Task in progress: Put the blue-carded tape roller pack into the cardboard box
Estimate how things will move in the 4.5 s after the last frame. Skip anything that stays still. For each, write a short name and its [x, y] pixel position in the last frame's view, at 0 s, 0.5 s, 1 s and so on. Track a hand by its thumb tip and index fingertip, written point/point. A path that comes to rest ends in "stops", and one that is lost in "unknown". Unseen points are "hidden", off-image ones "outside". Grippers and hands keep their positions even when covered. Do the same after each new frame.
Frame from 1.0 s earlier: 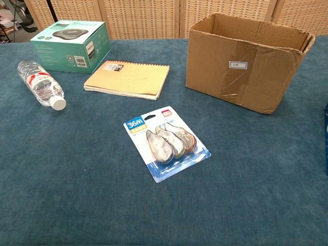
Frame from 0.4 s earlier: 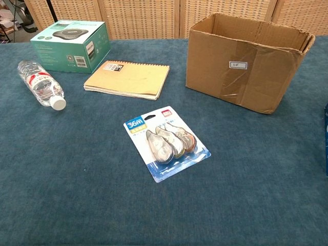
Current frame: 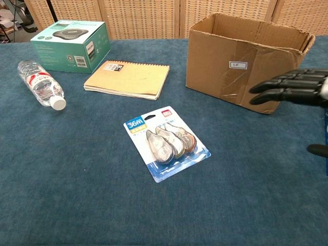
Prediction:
blue-carded tape roller pack: [167, 142] [167, 142] [167, 142] [166, 142] [163, 141] [153, 109] [202, 21] [231, 2] [250, 4] [243, 44]
five-fingered robot hand: [309, 149]/[251, 102] [234, 138]/[188, 110] [200, 155]/[150, 126] [185, 160]/[141, 133] [179, 157]/[140, 134] [175, 129]/[128, 95] outside outside outside outside

